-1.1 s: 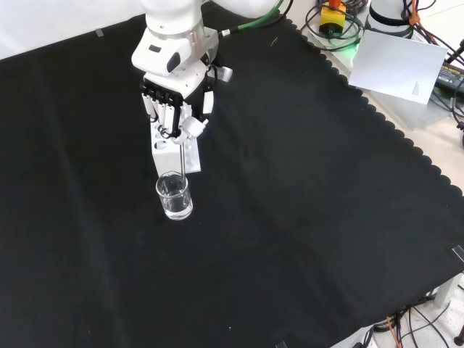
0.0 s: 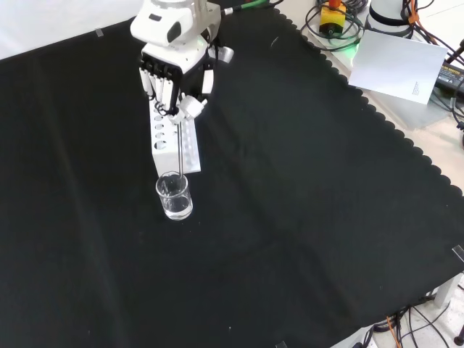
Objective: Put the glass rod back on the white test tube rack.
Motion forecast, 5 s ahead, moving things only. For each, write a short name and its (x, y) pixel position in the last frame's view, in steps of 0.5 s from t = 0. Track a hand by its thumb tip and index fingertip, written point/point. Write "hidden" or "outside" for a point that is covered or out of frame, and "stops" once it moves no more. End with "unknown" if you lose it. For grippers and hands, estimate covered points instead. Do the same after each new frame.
glass rod: (180, 150) (171, 135) (162, 121) (155, 111) (151, 101) (153, 98) (160, 93) (160, 96) (157, 101) (158, 107) (161, 113)
white five-fingered robot hand: (183, 115)/(175, 119) (174, 97)/(165, 101) (165, 81)/(155, 85) (158, 73)/(147, 76) (154, 62)/(142, 65) (156, 58)/(144, 60) (163, 55)/(152, 57) (163, 56)/(152, 59) (160, 61)/(149, 65) (160, 69)/(150, 72) (164, 75)/(154, 79)

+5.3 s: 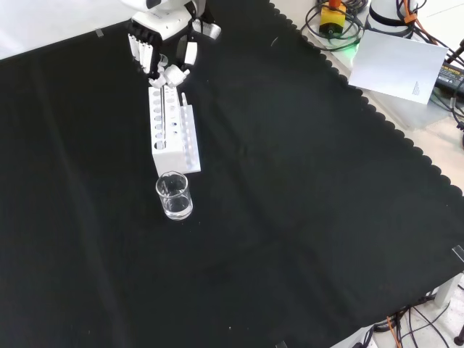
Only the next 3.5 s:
glass rod: (163, 116) (162, 120) (161, 125) (161, 129) (163, 131) (164, 130) stops
white five-fingered robot hand: (167, 79)/(157, 83) (165, 84)/(155, 88) (164, 90)/(155, 94) (163, 94)/(153, 99) (165, 98)/(155, 103) (169, 99)/(151, 105) (172, 99)/(148, 108) (175, 100)/(146, 110)

